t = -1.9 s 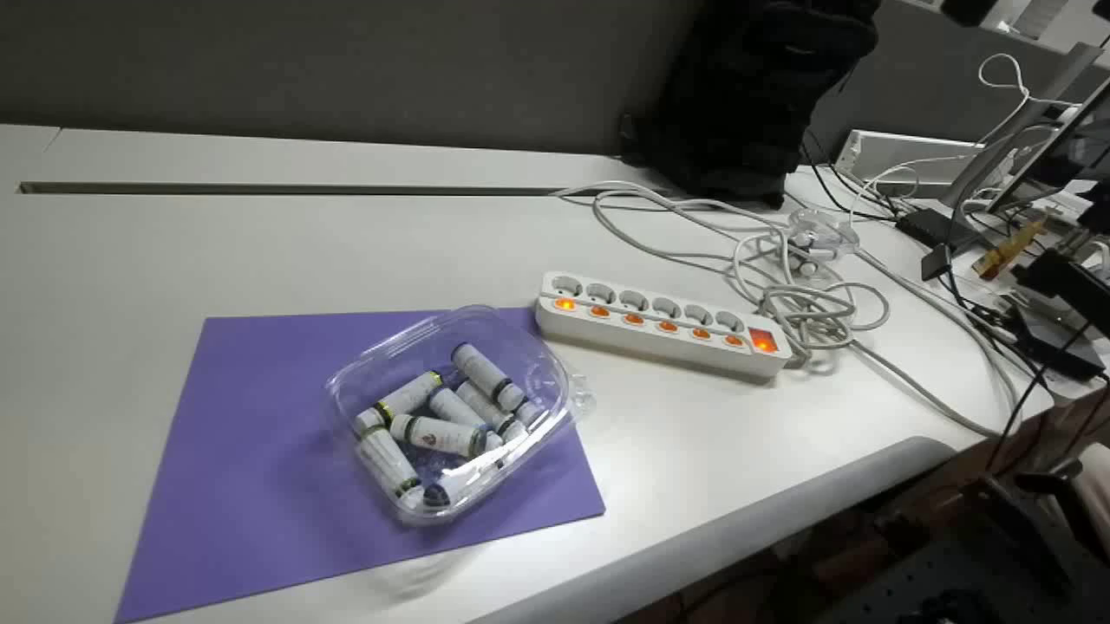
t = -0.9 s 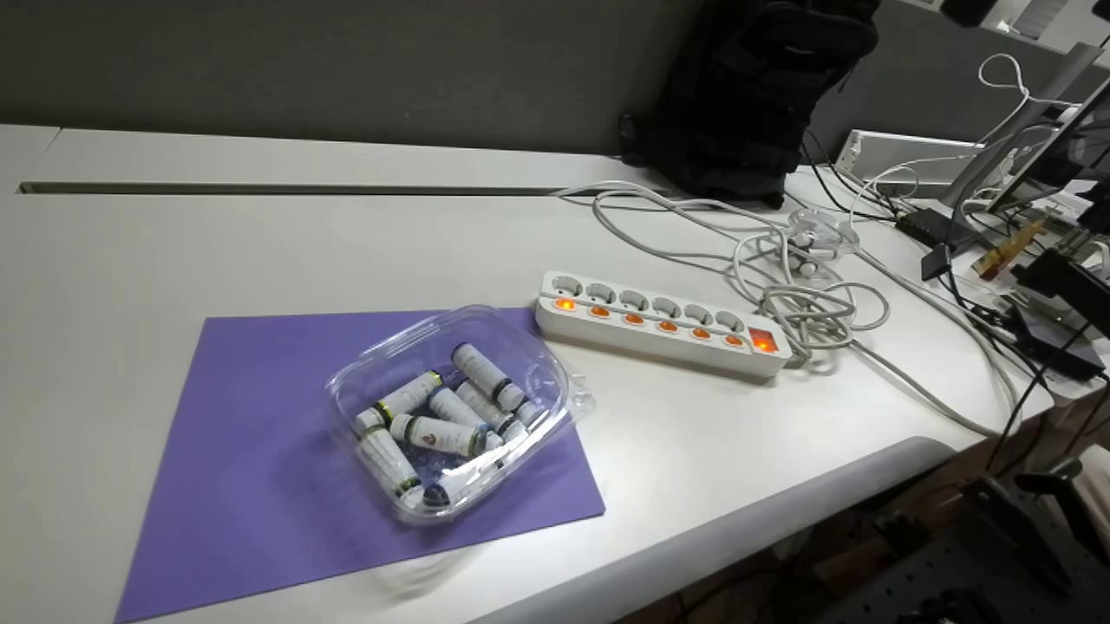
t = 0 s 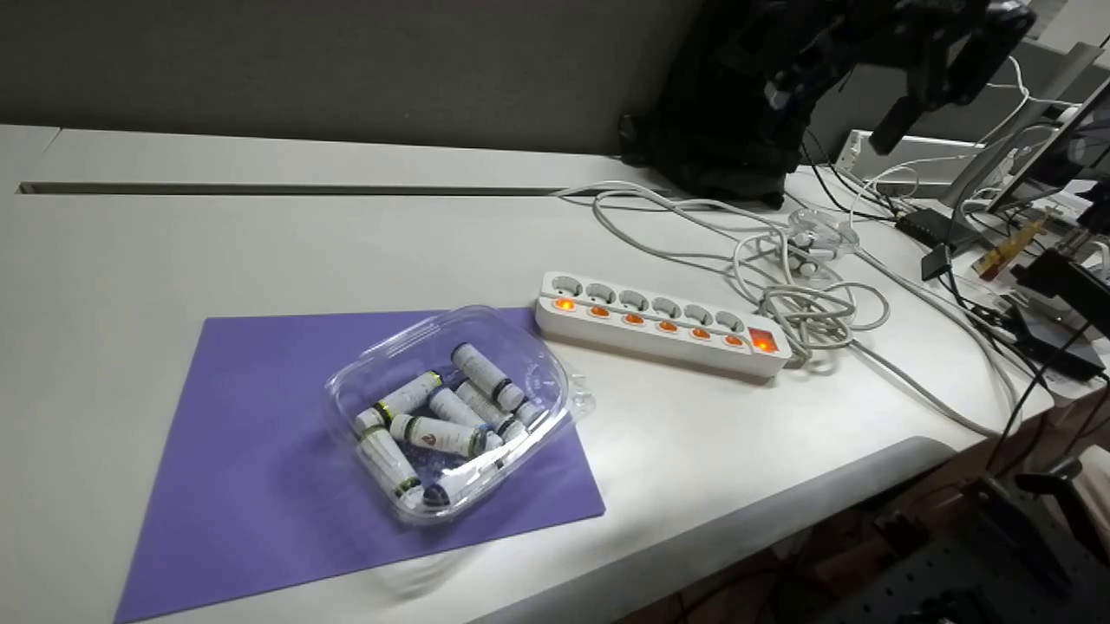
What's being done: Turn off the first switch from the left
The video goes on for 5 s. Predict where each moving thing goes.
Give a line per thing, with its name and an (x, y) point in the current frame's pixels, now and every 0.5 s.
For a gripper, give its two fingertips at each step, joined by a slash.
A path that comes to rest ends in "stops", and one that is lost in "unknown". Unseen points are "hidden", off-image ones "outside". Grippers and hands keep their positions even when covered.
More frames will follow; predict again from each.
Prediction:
black robot gripper: (775, 135)/(879, 149) (674, 202)/(768, 218) (619, 246)/(690, 258) (611, 271)/(639, 276) (612, 277)/(619, 279) (600, 305)/(607, 307) (574, 309)/(581, 310) (564, 309)/(571, 310) (557, 306)/(564, 309) (555, 301)/(562, 306) (556, 297)/(563, 302)

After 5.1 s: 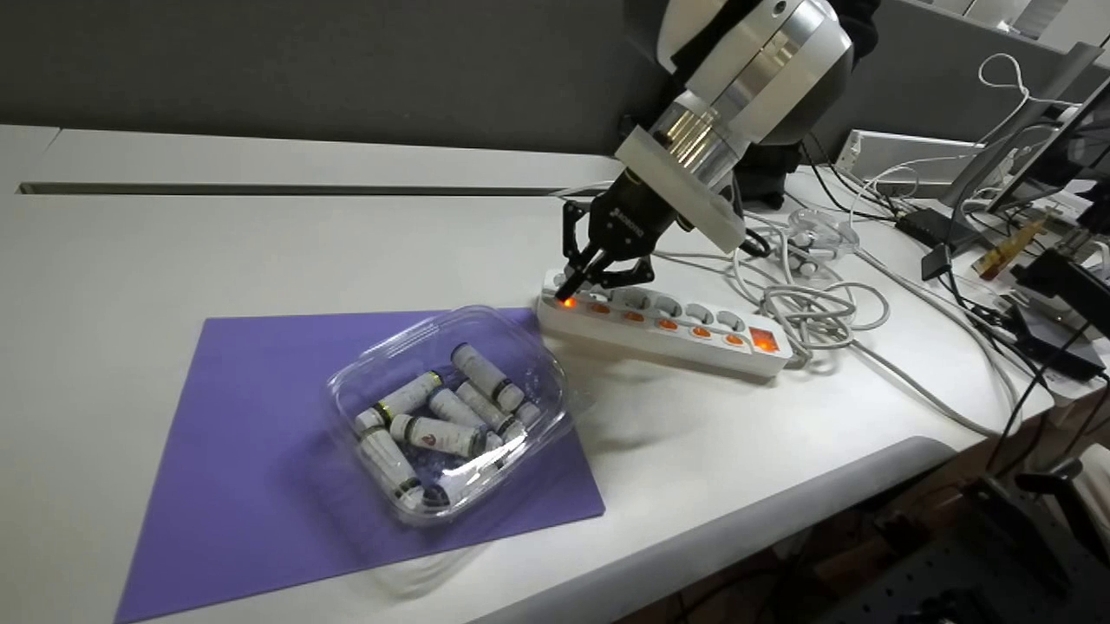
black robot gripper: (557, 296)/(564, 302) (560, 300)/(567, 305) (556, 301)/(563, 305) (551, 300)/(558, 303) (555, 298)/(562, 302) (559, 297)/(566, 301) (563, 298)/(570, 301) (567, 303)/(574, 307) (571, 308)/(578, 311) stops

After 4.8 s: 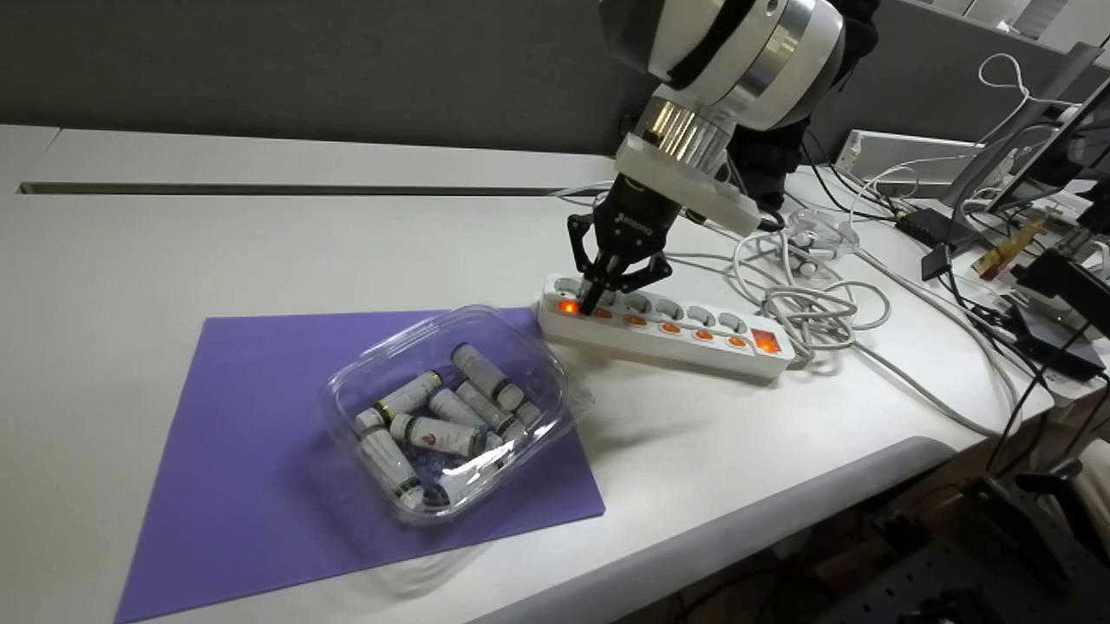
black robot gripper: (581, 312)/(588, 315) (570, 303)/(577, 306) (560, 293)/(567, 297) (551, 289)/(558, 293) (550, 298)/(557, 302) (550, 300)/(557, 303) (550, 298)/(557, 302) (556, 297)/(563, 300) (564, 296)/(571, 301) (565, 297)/(571, 302) (552, 300)/(558, 305)

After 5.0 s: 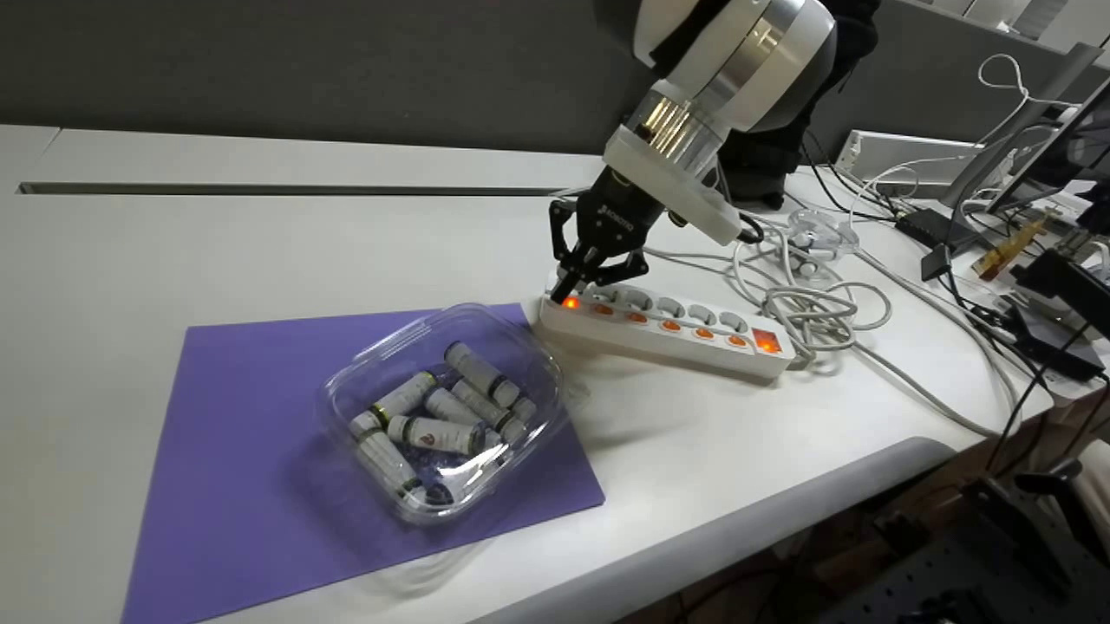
black robot gripper: (552, 300)/(558, 305) (549, 296)/(556, 301) (586, 314)/(593, 317) (575, 312)/(581, 316) (563, 308)/(570, 311) (553, 301)/(560, 305) (546, 295)/(553, 299) (559, 291)/(566, 296) (553, 292)/(561, 298) (539, 289)/(553, 295) (545, 277)/(572, 281)

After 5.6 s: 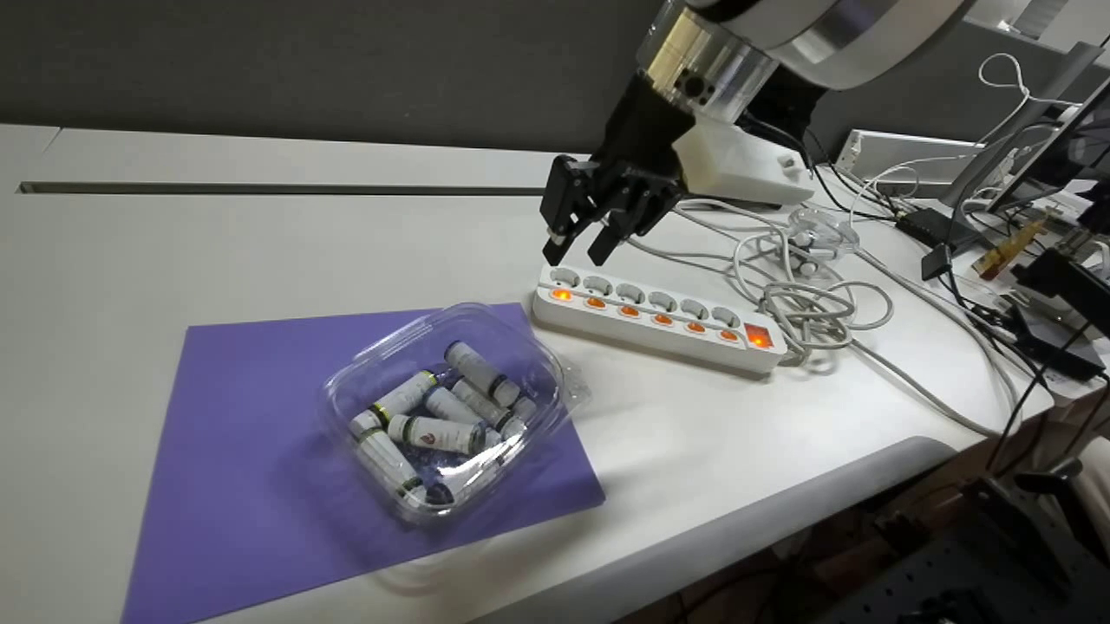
black robot gripper: (552, 263)/(595, 263) (576, 289)/(620, 281) (575, 285)/(588, 283) (571, 286)/(578, 286) (572, 293)/(579, 293) (566, 292)/(573, 292) stops

